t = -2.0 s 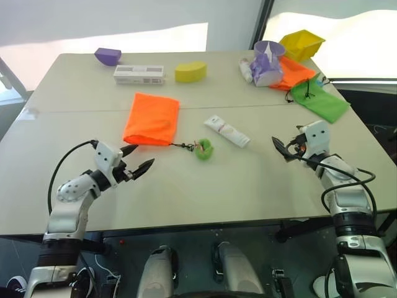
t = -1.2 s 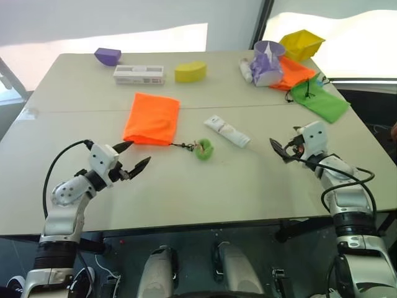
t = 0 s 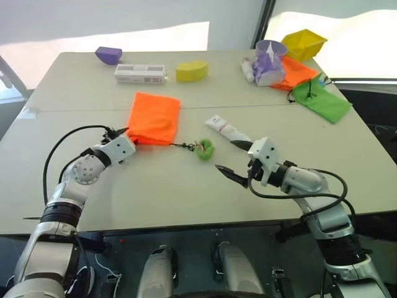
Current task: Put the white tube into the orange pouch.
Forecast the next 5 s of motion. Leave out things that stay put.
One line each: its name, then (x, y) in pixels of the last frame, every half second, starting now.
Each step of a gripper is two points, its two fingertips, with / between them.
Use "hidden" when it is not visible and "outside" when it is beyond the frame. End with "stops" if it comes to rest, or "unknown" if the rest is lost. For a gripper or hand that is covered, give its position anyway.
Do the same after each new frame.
orange drawstring pouch: (153, 120) (155, 119) (158, 121) (155, 123) (151, 131) (157, 140) (156, 144) (157, 144) stops
white tube: (226, 131) (226, 131) (226, 131) (226, 131) (222, 130) (221, 130) (221, 130) (221, 130) (221, 130) (221, 130) (224, 160)
left gripper: (129, 128)/(138, 142) (134, 132)/(136, 135) (147, 143)/(149, 145) (149, 146)/(151, 147) (155, 149)/(159, 151) (164, 160)/(169, 161) (159, 167)/(164, 169) (163, 169)/(167, 172) (167, 166)/(171, 169) stops
right gripper: (215, 165)/(230, 142) (217, 163)/(233, 140) (175, 159)/(189, 133) (165, 149)/(177, 125) (172, 147)/(176, 131) (184, 145)/(181, 130) (189, 151)/(185, 138) (212, 147)/(227, 123) (229, 143)/(246, 129) (229, 145)/(243, 134) (240, 178)/(251, 162)

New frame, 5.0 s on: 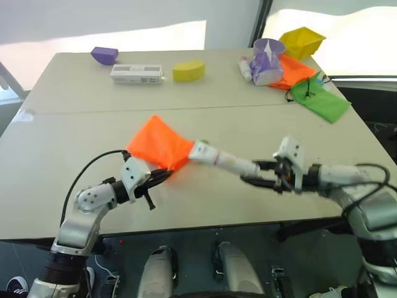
orange drawstring pouch: (159, 145) (158, 144) (157, 143) (156, 143) (153, 144) (148, 145) (144, 150) (146, 152) (140, 154) stops
white tube: (224, 160) (202, 165) (194, 164) (188, 163) (175, 161) (154, 158) (148, 158) (148, 158) (141, 160) stops
green plush drawstring charm: (201, 149) (201, 149) (200, 149) (198, 148) (198, 148) (198, 148) (196, 148) (196, 148) (192, 148) (191, 148) (199, 142)
left gripper: (169, 169)/(174, 171) (168, 169)/(172, 171) (167, 167)/(172, 170) (167, 166)/(171, 168) (162, 168)/(166, 171) (161, 168)/(165, 171) (156, 174)/(161, 178) (152, 179)/(157, 181) (136, 179)/(141, 181) (138, 179)/(143, 182) (139, 177)/(146, 187)
right gripper: (240, 178)/(251, 162) (211, 181)/(222, 168) (201, 177)/(212, 164) (192, 173)/(203, 160) (182, 171)/(193, 157) (161, 168)/(167, 153) (155, 174)/(163, 153) (189, 181)/(197, 155) (184, 156)/(195, 133) (184, 155)/(193, 141) (196, 145)/(203, 137)

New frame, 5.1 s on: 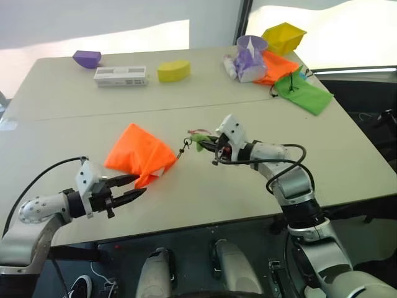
orange drawstring pouch: (140, 155) (144, 155) (151, 153) (151, 153) (149, 153) (148, 153) (145, 153) (143, 154) (147, 157) stops
white tube: (141, 160) (145, 161) (151, 160) hidden hidden hidden hidden hidden hidden hidden hidden
green plush drawstring charm: (200, 140) (212, 142) (212, 143) (215, 137) (215, 136) (217, 133) (233, 125) (249, 128) (244, 144) (237, 158) (237, 158)
left gripper: (140, 176)/(147, 188) (138, 173)/(148, 196) (148, 137)/(161, 159) (188, 140)/(198, 160) (199, 141)/(206, 153) (202, 147)/(204, 150) (194, 155)/(196, 158) (180, 164)/(182, 171) (184, 149)/(192, 169) (159, 134)/(174, 156) (115, 133)/(136, 147)
right gripper: (198, 143)/(205, 136) (208, 145)/(215, 138) (210, 146)/(216, 139) (212, 139)/(219, 134) (212, 138)/(219, 132) (215, 135)/(222, 130) (231, 127)/(237, 122) (249, 130)/(256, 124) (240, 144)/(252, 131) (236, 166)/(249, 145) (232, 186)/(242, 160)

